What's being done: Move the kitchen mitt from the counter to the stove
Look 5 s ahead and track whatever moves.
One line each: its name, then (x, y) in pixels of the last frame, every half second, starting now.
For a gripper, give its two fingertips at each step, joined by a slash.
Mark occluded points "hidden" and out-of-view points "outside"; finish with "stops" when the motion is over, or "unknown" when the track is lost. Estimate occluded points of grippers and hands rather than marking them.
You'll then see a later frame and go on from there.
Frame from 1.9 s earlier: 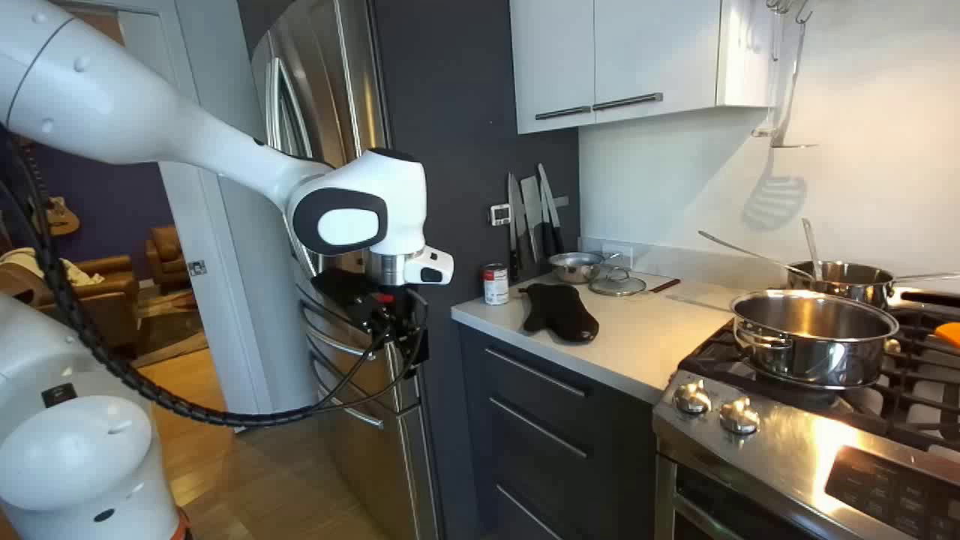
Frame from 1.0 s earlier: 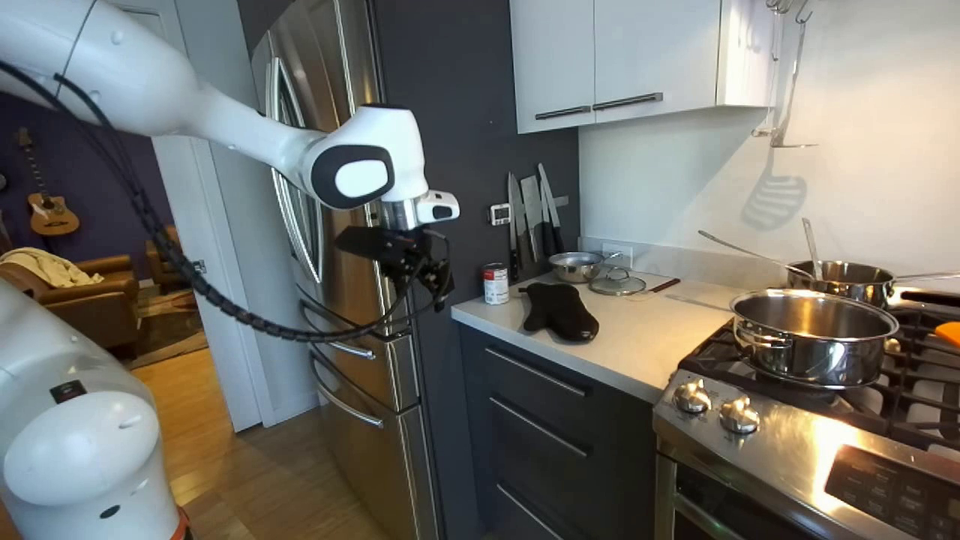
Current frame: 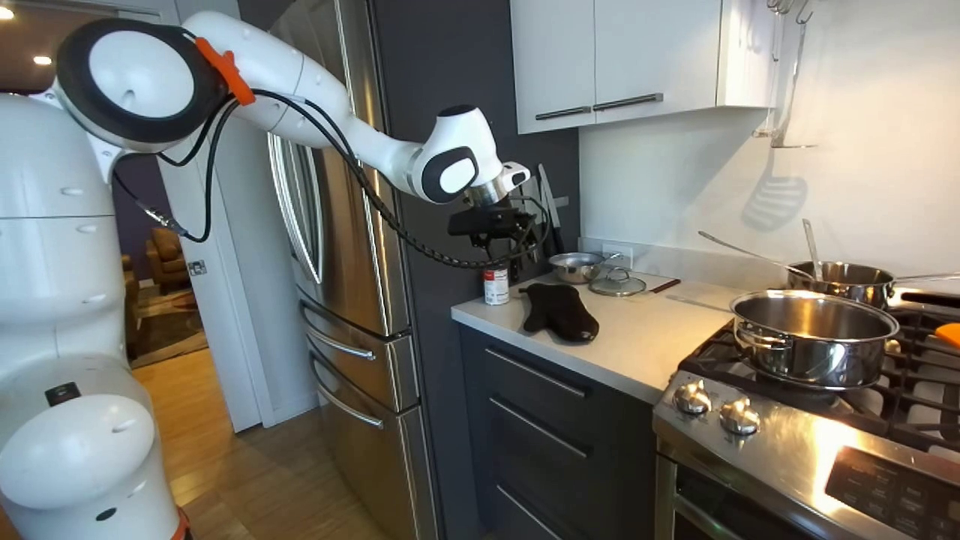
black oven mitt: (559, 310) (559, 310) (559, 310) (559, 310) (559, 310) (559, 310) (562, 309) (574, 297) (598, 271) (648, 264) (736, 289)
gripper: (531, 257)/(495, 259) (532, 254)/(497, 256) (543, 282)/(511, 283) (550, 310)/(518, 308) (547, 323)/(515, 318) (550, 325)/(524, 318) (545, 327)/(534, 324) (555, 307)/(549, 305) (577, 270)/(571, 268) (616, 259)/(611, 255) (682, 287)/(679, 280)

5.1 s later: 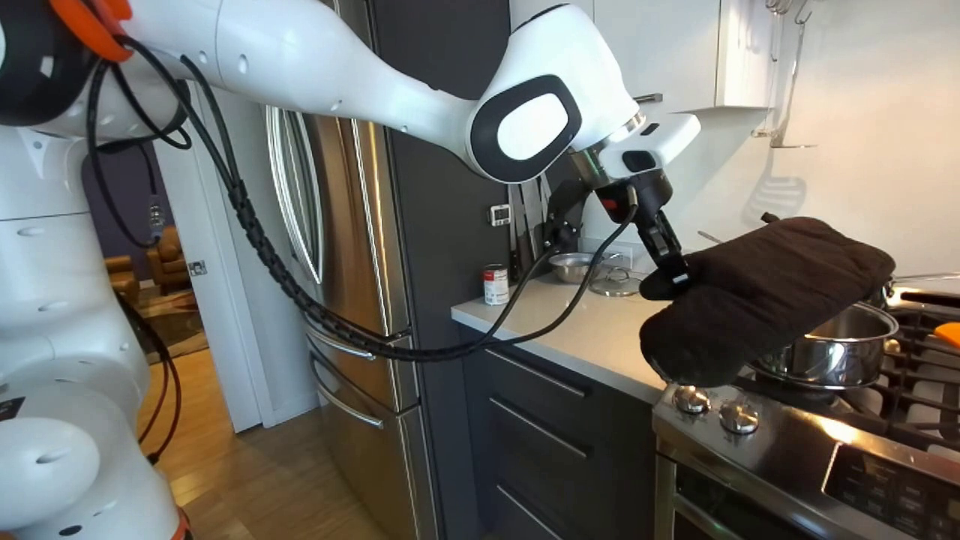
black oven mitt: (762, 297) (775, 319) (788, 341) (811, 367) (823, 381) (835, 364) (842, 351) (839, 364) (836, 376) (835, 385) (837, 392)
gripper: (689, 291)/(686, 284) (682, 291)/(679, 284) (700, 316)/(701, 308) (718, 335)/(724, 328) (737, 339)/(747, 333) (755, 302)/(766, 296) (778, 299)/(788, 291) (769, 307)/(777, 299) (754, 316)/(771, 295) (739, 321)/(770, 281) (729, 320)/(756, 281)

